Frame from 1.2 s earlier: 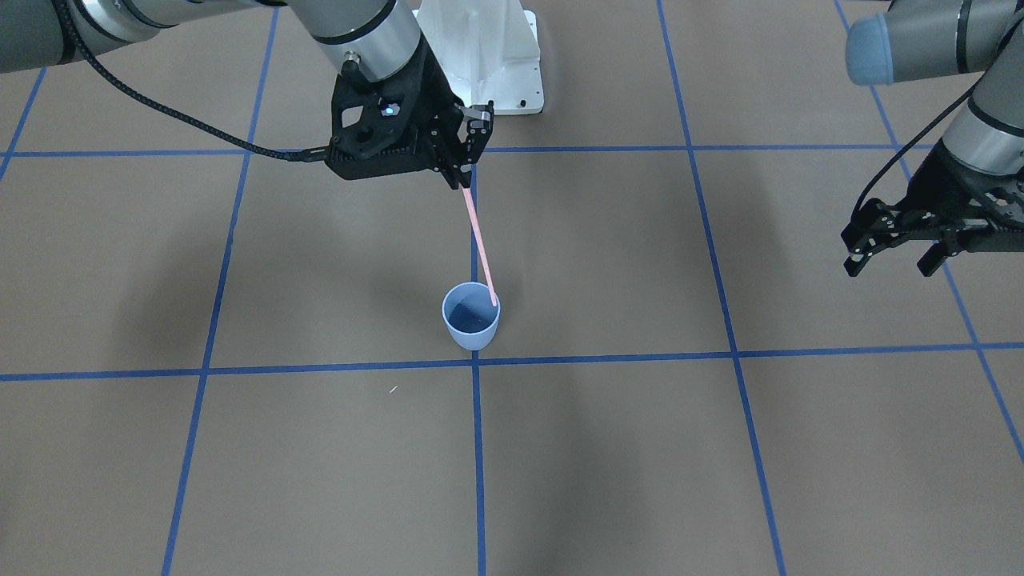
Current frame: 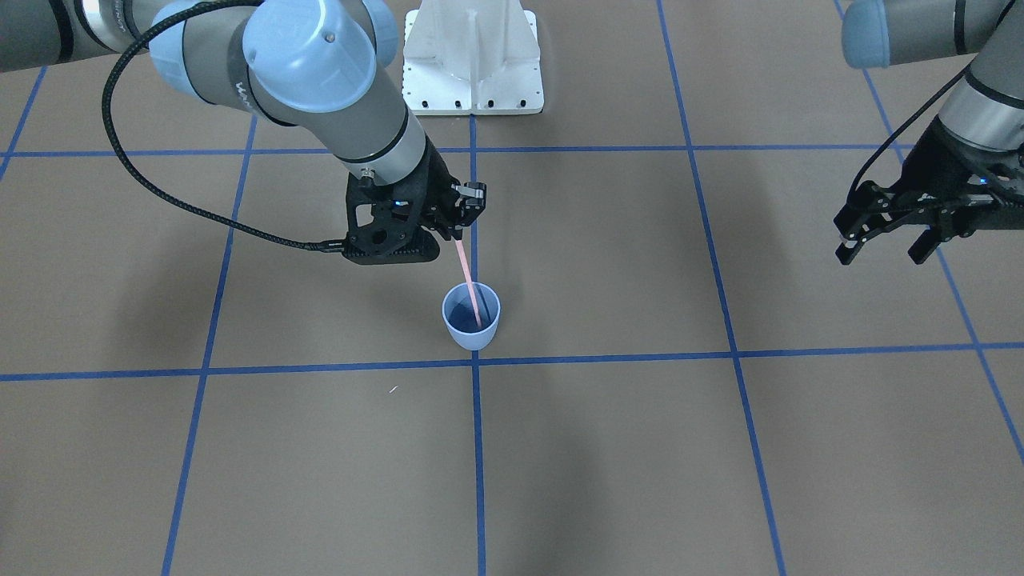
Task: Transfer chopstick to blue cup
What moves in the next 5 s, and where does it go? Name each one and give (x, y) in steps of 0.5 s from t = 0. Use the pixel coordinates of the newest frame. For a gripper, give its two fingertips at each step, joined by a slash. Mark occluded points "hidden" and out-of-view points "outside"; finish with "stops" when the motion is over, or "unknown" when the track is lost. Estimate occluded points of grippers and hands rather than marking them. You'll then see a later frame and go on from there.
robot's left gripper: (909, 260)/(841, 260) (920, 258)/(851, 256) (1022, 244)/(948, 236) outside/(1007, 210) outside/(998, 208) outside/(996, 207) outside/(993, 210) outside/(965, 218) stops
robot's right gripper: (459, 231)/(452, 232) (436, 249)/(387, 250) (193, 259)/(129, 260) outside outside outside stops

